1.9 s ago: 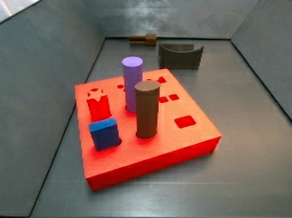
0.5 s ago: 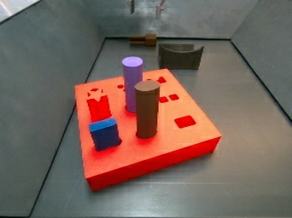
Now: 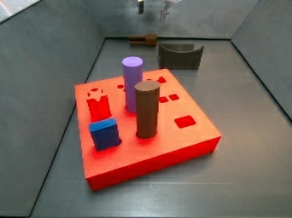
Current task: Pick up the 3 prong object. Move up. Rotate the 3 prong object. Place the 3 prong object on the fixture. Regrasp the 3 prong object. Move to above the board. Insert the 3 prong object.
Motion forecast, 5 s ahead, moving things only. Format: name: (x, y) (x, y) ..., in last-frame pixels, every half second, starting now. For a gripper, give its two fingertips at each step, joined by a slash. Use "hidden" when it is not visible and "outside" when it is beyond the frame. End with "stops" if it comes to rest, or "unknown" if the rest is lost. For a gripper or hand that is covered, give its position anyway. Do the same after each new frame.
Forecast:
brown three-prong object: (144, 40) (144, 40) (144, 40) (144, 40) (144, 40) (144, 40) (144, 40) (145, 42) (144, 40) (144, 37) (140, 33)
gripper: (163, 21)/(143, 15) (158, 33)/(145, 24) (155, 38)/(146, 28) (160, 46)/(156, 35) (157, 48)/(155, 38) (150, 50)/(149, 40) (149, 51)/(148, 40) (151, 48)/(150, 43) (151, 49)/(150, 44) (151, 46)/(150, 41) (150, 35)/(149, 31)

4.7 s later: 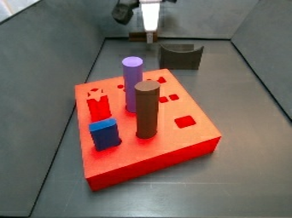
brown three-prong object: (144, 36) (138, 31) (131, 25) (126, 20) (128, 20) (130, 20) (131, 20) (131, 21) (131, 29) (131, 41) (131, 48)
gripper: (151, 42)/(150, 37) (146, 35)/(146, 31) (132, 28)/(132, 24) (131, 28)/(135, 24) (129, 28)/(136, 24) (128, 28)/(138, 25) (127, 27)/(138, 25) (127, 26)/(139, 26) (127, 37)/(138, 36) (127, 48)/(138, 48) (122, 54)/(145, 53)

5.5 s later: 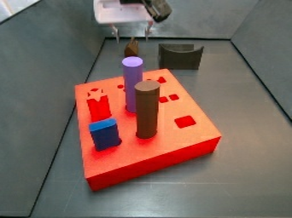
gripper: (121, 43)/(146, 42) (120, 30)/(146, 28) (120, 31)/(145, 27) (122, 33)/(142, 26) (125, 34)/(139, 25) (129, 35)/(135, 25) (134, 35)/(131, 25) (138, 34)/(127, 26) (142, 33)/(123, 27) (144, 31)/(121, 28) (145, 30)/(120, 30)

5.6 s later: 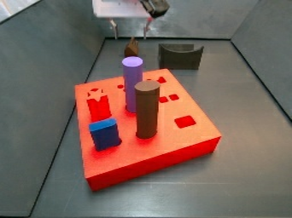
brown three-prong object: (131, 48) (131, 48) (131, 47) (131, 38) (131, 27) (130, 12) (129, 0) hidden hidden hidden (173, 1)
gripper: (144, 38)/(120, 38) (144, 50)/(121, 50) (138, 55)/(128, 55) (138, 44)/(127, 44) (139, 33)/(128, 34) (139, 18)/(127, 18) (138, 0)/(125, 1) outside outside outside (183, 5)/(169, 7)

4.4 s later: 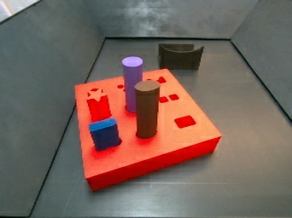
brown three-prong object: hidden (172, 0) (180, 1) (182, 6) (182, 18) (181, 39) (181, 46) stops
gripper: outside (181, 5)/(166, 6) (191, 6)/(176, 7) (193, 6)/(179, 6) (190, 24)/(177, 24) (188, 47)/(176, 47) (188, 51)/(176, 51) (199, 41)/(171, 40) (203, 20)/(173, 18) (210, 2)/outside (209, 3)/outside

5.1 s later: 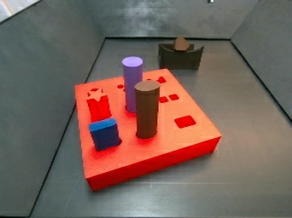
brown three-prong object: (181, 46) (181, 46) (181, 46) (181, 46) (181, 46) (181, 46) (181, 46) hidden hidden hidden (185, 6)
gripper: (209, 3)/outside (207, 2)/outside outside outside outside (198, 13)/(168, 12) (193, 35)/(166, 35) (193, 48)/(167, 49) (193, 48)/(167, 49) (188, 37)/(176, 38) (192, 15)/(178, 16)

